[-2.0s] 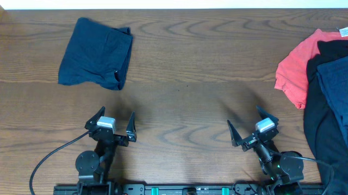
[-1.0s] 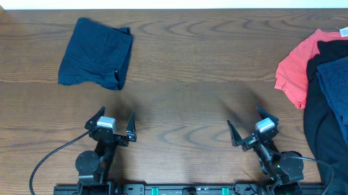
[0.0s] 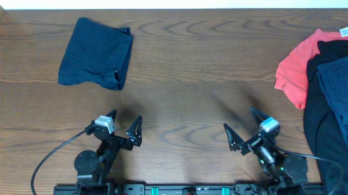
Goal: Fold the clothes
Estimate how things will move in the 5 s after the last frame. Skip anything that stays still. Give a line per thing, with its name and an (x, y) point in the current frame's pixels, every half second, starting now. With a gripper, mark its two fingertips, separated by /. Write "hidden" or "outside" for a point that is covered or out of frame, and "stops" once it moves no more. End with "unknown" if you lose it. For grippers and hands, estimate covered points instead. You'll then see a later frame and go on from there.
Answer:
robot's left gripper: (117, 111)/(140, 117) (109, 103)/(133, 100) (112, 102)/(137, 96) (112, 100)/(137, 95) stops
robot's right gripper: (226, 124)/(249, 109) (235, 104)/(263, 99) (245, 71)/(274, 75) (314, 64)/(336, 81) (318, 72)/(338, 81) (322, 81)/(343, 89) (309, 79)/(330, 85) (312, 80)/(332, 86) (326, 85)/(345, 93) (322, 84)/(344, 91) (325, 91)/(344, 98)

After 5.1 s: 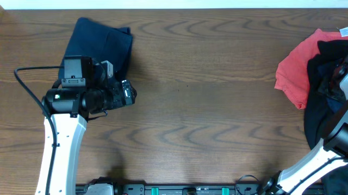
navy blue shorts: (337, 94) (341, 92) (339, 91) (326, 86) (256, 71) (228, 85) (213, 89) (214, 89) (219, 86) (230, 84) (230, 84)
robot's left gripper: (112, 98)/(136, 93) (112, 98)/(136, 93) (112, 101)/(136, 96) (109, 101)/(134, 96) (93, 98)/(122, 93) (89, 101)/(118, 95) (109, 100)/(134, 95) (137, 99)/(160, 101) (137, 104)/(160, 106) (141, 97)/(163, 99) (158, 93)/(179, 96)
robot's right gripper: (328, 92)/(341, 97) (344, 87)/(347, 88) outside (328, 46)/(328, 46) (216, 53)/(216, 53) (175, 80)/(194, 70) (250, 75)/(264, 79) (269, 91)/(277, 96) (276, 80)/(276, 80) (278, 76)/(284, 81) (288, 80)/(295, 86)

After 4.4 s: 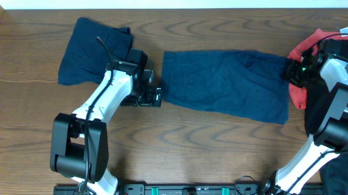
robot's left gripper: (138, 101)/(161, 103) (153, 95)/(174, 96) (164, 97)/(185, 103) (161, 98)/(182, 105) (158, 107)/(179, 113) (154, 101)/(176, 105) (152, 99)/(175, 103) (158, 97)/(180, 98) (159, 98)/(181, 94) (159, 101)/(181, 94) (163, 100)/(180, 93)
robot's right gripper: (280, 75)/(286, 79) (284, 77)/(292, 82) (283, 102)/(290, 108) (276, 123)/(281, 126) (283, 119)/(283, 119) (293, 108)/(293, 108) (291, 100)/(291, 100) stops

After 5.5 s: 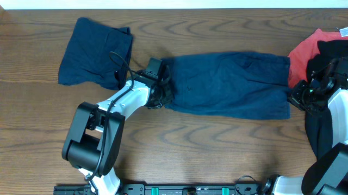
navy blue shorts: (229, 85) (223, 95) (230, 100) (230, 100) (230, 100) (230, 100) (230, 100) (230, 101) (223, 111) (222, 121) (234, 112)
robot's left gripper: (168, 100)/(171, 99) (151, 106)/(155, 105) (141, 114)/(152, 112) (158, 128)/(171, 123) (167, 131)/(174, 127) (168, 134)/(175, 129) (170, 131)/(176, 126) (172, 127)/(172, 127) (152, 129)/(152, 129) (140, 114)/(141, 114) (154, 86)/(154, 86)
robot's right gripper: (289, 99)/(289, 99) (292, 105)/(292, 105) (301, 107)/(301, 107) (301, 107)/(301, 107) (302, 107)/(302, 107) (302, 107)/(302, 107) (303, 108)/(303, 108) (304, 106)/(304, 106) (302, 110)/(302, 110) (321, 97)/(321, 97) (307, 41)/(307, 41)

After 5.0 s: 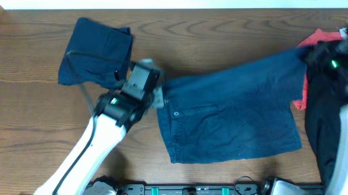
navy blue shorts: (234, 112) (231, 107) (228, 101) (227, 100) (228, 100) (225, 101) (224, 101) (225, 102) (224, 103) (213, 106) (208, 107)
robot's left gripper: (153, 90)/(154, 90) (123, 68)/(144, 64) (137, 94)/(154, 92) (169, 103)/(179, 106) (175, 107)/(179, 108) (171, 103)/(172, 103) (160, 100)/(164, 101) (169, 98)/(177, 100) (174, 103)/(174, 104) (157, 101)/(157, 101) (154, 105)/(154, 105)
robot's right gripper: (310, 45)/(310, 45) (279, 31)/(298, 43) (283, 80)/(295, 90) (270, 94)/(278, 99) (268, 98)/(276, 102) (269, 99)/(276, 104) (271, 100)/(280, 106) (271, 101)/(280, 107) (271, 101)/(280, 107) (271, 100)/(280, 106) (277, 90)/(281, 93)

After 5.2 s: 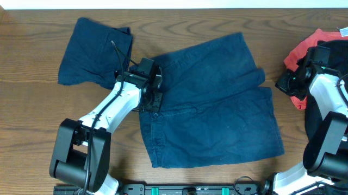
robot's right gripper: (281, 86)/(281, 86) (274, 100)/(274, 100) (262, 96)/(262, 96) (266, 100)/(266, 100) (270, 102)/(270, 102) (271, 102)/(271, 102) (269, 102)/(269, 102) (270, 99)/(270, 99) (266, 101)/(266, 101) (271, 94)/(271, 94) (264, 99)/(264, 99)

